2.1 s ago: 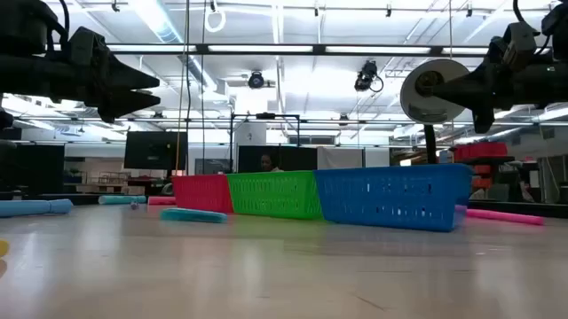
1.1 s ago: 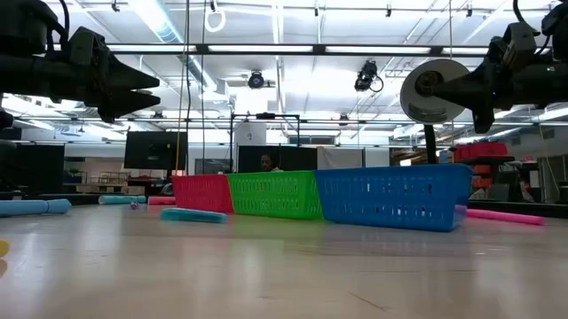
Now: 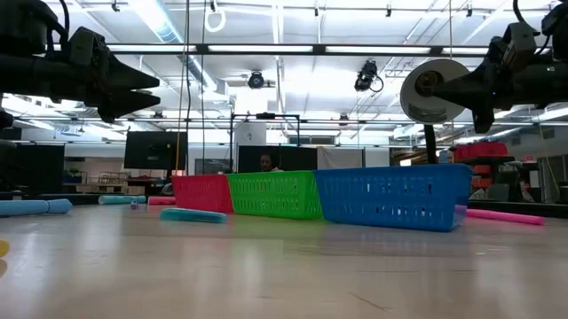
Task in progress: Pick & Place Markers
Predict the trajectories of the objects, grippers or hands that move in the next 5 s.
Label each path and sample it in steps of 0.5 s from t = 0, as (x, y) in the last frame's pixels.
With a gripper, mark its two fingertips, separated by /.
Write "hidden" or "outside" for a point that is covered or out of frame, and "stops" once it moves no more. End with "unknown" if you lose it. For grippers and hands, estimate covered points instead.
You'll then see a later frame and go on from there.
robot's right gripper: (432, 93)/(432, 94) (432, 93)/(432, 94) (432, 93)/(432, 94) (432, 93)/(432, 94) (432, 93)/(432, 94) (437, 57)/(434, 72) (436, 24)/(434, 38) outside/(433, 14) outside outside outside

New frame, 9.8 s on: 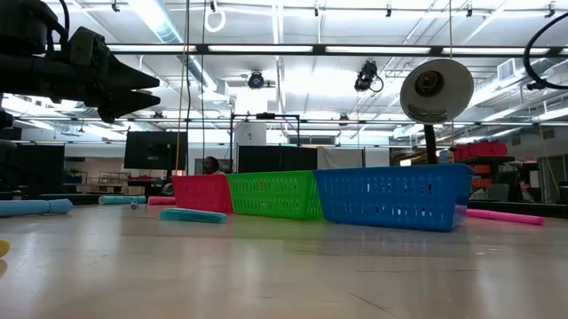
robot's left gripper: (161, 103)/(160, 87) (161, 103)/(160, 87) (161, 103)/(160, 87) (161, 103)/(160, 86) (161, 103)/(160, 87) (161, 103)/(160, 87) (161, 103)/(160, 86) (161, 103)/(160, 87) (161, 103)/(160, 86) (161, 103)/(160, 82) (161, 92)/(151, 67)

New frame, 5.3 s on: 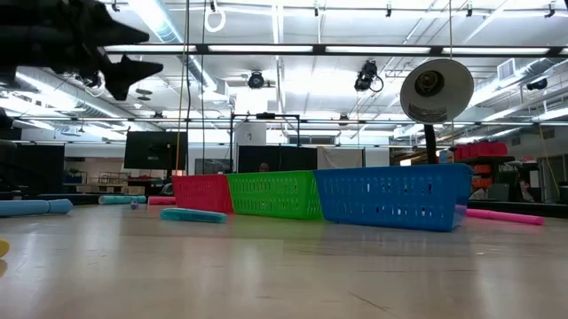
yellow marker: hidden hidden hidden hidden hidden hidden (190, 167) (186, 185) (181, 208) stops
robot's left gripper: (165, 68)/(151, 39) (193, 3)/outside outside outside outside outside outside outside outside outside (199, 37)/(176, 27)

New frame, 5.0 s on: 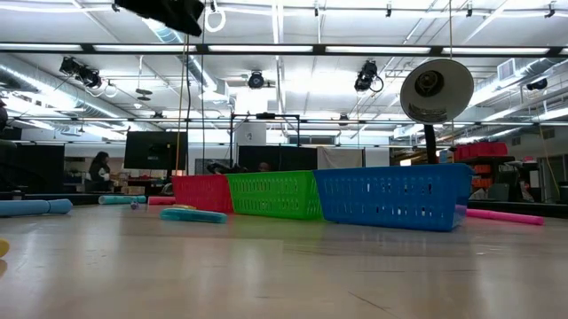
yellow marker: (181, 208) (181, 208) (181, 208) (181, 208) (181, 207) (181, 207) (180, 206) (164, 175) (159, 142) (184, 134) (207, 142)
robot's left gripper: (199, 37)/(176, 27) (183, 93)/(156, 88) (188, 126)/(157, 125) (189, 177)/(158, 175) (194, 197)/(170, 196) (193, 216)/(169, 215) (183, 217)/(175, 217) (176, 185)/(170, 184) (172, 133)/(166, 133) (195, 134)/(190, 134) (216, 143)/(212, 144)

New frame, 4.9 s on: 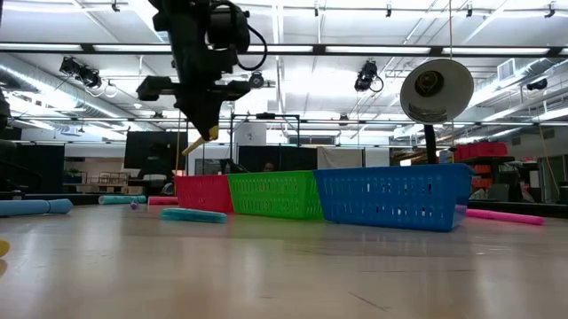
yellow marker: (201, 140) (227, 152) (231, 156) (241, 173) hidden hidden hidden hidden hidden hidden hidden
robot's left gripper: (214, 139)/(210, 139) (239, 150)/(236, 151) (242, 159)/(238, 159) (250, 175)/(247, 176) (251, 176)/(236, 177) (252, 162)/(238, 163) (230, 133)/(219, 130) (231, 72)/(223, 62) outside outside outside

